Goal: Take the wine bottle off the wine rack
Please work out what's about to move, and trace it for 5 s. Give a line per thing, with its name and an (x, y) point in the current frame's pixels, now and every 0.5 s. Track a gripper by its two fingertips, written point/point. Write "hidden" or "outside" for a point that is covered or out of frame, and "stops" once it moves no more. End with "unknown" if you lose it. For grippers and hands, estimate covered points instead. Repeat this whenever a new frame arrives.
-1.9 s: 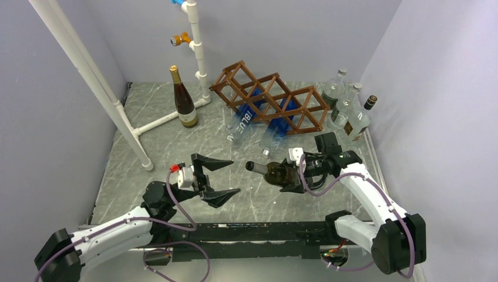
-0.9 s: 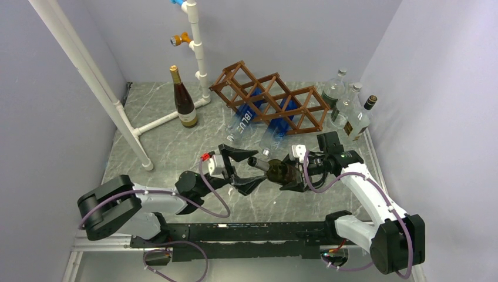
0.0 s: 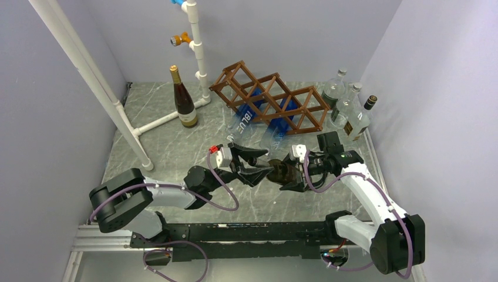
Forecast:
dark green wine bottle: (279, 171) (278, 170) (262, 177) (246, 176) (233, 172) (223, 164) (209, 153) (197, 144) (186, 136) (175, 129) (170, 124)
robot's left gripper: (268, 151)/(274, 167) (271, 157)/(273, 164) (263, 153)/(266, 161) (250, 153)/(254, 160) (240, 145)/(244, 151) (227, 135)/(232, 140) (208, 123)/(214, 126) (188, 110)/(195, 111) (175, 104)/(182, 105) (163, 99)/(171, 99) (157, 94)/(164, 93)

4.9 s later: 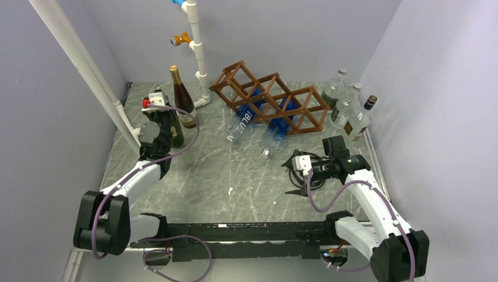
dark green wine bottle: (171, 125) (166, 121) stops
robot's left gripper: (158, 96)/(166, 95) (153, 92)/(160, 91) (152, 93)/(159, 92) (152, 92)/(159, 91) (145, 90)/(164, 87) (139, 86)/(164, 80) (144, 97)/(167, 89) (153, 112)/(174, 105) (164, 118)/(185, 115) (176, 125)/(195, 126) (186, 131)/(203, 134)

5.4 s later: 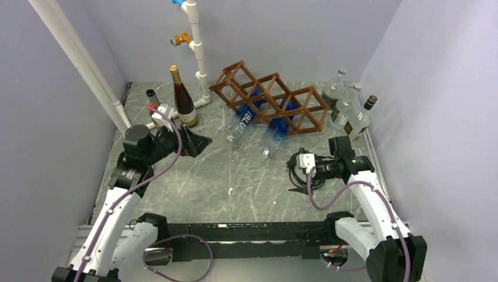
robot's left gripper: (195, 134)/(211, 139) (209, 141)/(225, 148) (215, 141)/(232, 149) (220, 140)/(238, 148) (228, 137)/(246, 146) (234, 133)/(252, 143) (231, 124)/(248, 137) (232, 121)/(247, 136) (232, 119)/(245, 134) (231, 119)/(242, 133) (232, 119)/(239, 128)

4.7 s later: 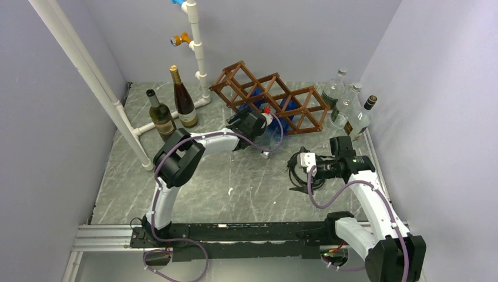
blue square bottle labelled BLUE: (245, 115) (243, 116) (240, 120) (234, 128) (231, 135) (227, 141) (225, 152) (228, 167) (238, 181) (247, 188) (253, 188)
robot's left gripper: (232, 118)/(242, 132) (232, 118)/(240, 128) (226, 127)/(234, 137) (218, 138)/(226, 148) (213, 146)/(222, 157) (207, 150)/(217, 161) (201, 164)/(213, 175) (203, 177)/(214, 188) (215, 188)/(224, 200) (226, 190)/(233, 202) (231, 188)/(238, 201)
robot's right gripper: (290, 188)/(288, 163) (290, 188)/(288, 163) (289, 188)/(288, 163) (289, 188)/(288, 163) (289, 188)/(288, 163) (289, 189)/(288, 163) (289, 189)/(287, 163) (283, 186)/(276, 160) (270, 184)/(261, 160) (264, 192)/(256, 171) (263, 196)/(254, 176)

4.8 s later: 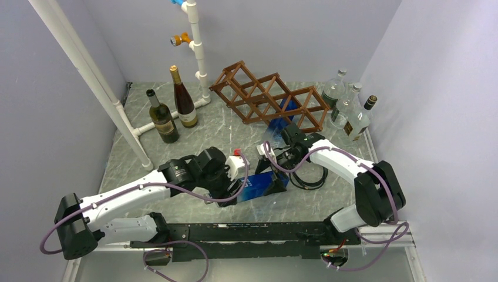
blue square bottle labelled BLUE: (252, 188) (255, 188) (257, 188) (259, 185) (261, 180) (265, 171) (270, 159) (270, 159) (271, 158) (271, 161) (270, 165)
robot's left gripper: (229, 189)/(236, 202) (233, 188)/(240, 200) (234, 189)/(241, 201) (242, 174)/(251, 191) (234, 157)/(246, 176) (215, 145)/(230, 165) (224, 146)/(237, 165) (239, 148)/(250, 166) (247, 144)/(257, 164) (252, 142)/(260, 165) (258, 146)/(261, 162)
robot's right gripper: (263, 195)/(255, 175) (262, 197)/(254, 180) (264, 197)/(257, 184) (265, 197)/(258, 184) (267, 193)/(260, 181) (271, 180)/(267, 167) (275, 171)/(272, 159) (275, 171)/(272, 158) (276, 172)/(273, 158) (276, 175)/(272, 160) (275, 176)/(271, 161)

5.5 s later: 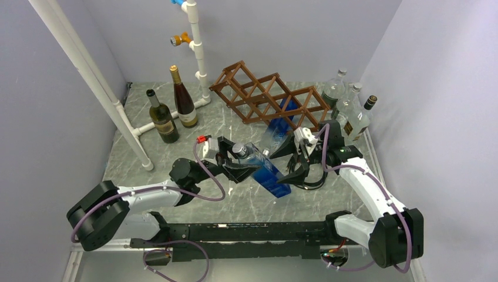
blue square bottle labelled BLUE: (263, 171) (250, 166) (227, 151) (201, 130) (189, 125) (184, 123) stops
robot's left gripper: (258, 150)/(261, 165) (246, 147)/(251, 162) (224, 130)/(234, 141) (192, 108)/(206, 113) (179, 104)/(194, 107) (175, 102)/(190, 104) (168, 87)/(190, 91) (162, 83)/(187, 87) (160, 88)/(185, 92) (173, 106)/(194, 111) (189, 118)/(206, 125)
robot's right gripper: (276, 181)/(270, 158) (277, 181)/(271, 157) (278, 180)/(274, 155) (279, 179)/(275, 154) (279, 179)/(275, 154) (279, 179)/(275, 153) (279, 178)/(276, 153) (280, 177)/(277, 152) (281, 176)/(279, 151) (286, 175)/(287, 149) (288, 174)/(290, 148)

